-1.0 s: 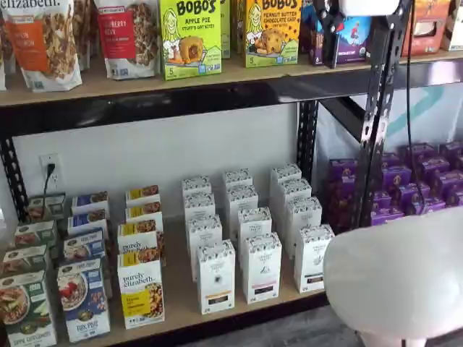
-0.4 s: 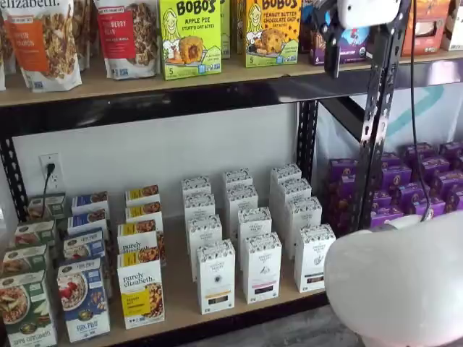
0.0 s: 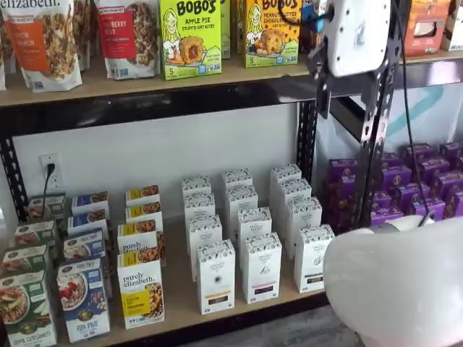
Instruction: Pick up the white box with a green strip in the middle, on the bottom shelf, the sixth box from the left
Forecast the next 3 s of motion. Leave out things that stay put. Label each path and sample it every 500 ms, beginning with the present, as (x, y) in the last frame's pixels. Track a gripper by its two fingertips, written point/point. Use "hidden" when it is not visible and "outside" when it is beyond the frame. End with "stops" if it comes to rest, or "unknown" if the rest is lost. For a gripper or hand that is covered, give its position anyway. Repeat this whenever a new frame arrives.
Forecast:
white robot gripper with black fingers: (324, 118)/(367, 114) (307, 166)/(349, 161) (296, 199)/(333, 193) (294, 231)/(328, 225) (295, 246)/(328, 240) (297, 256)/(329, 250) (300, 267)/(330, 261)

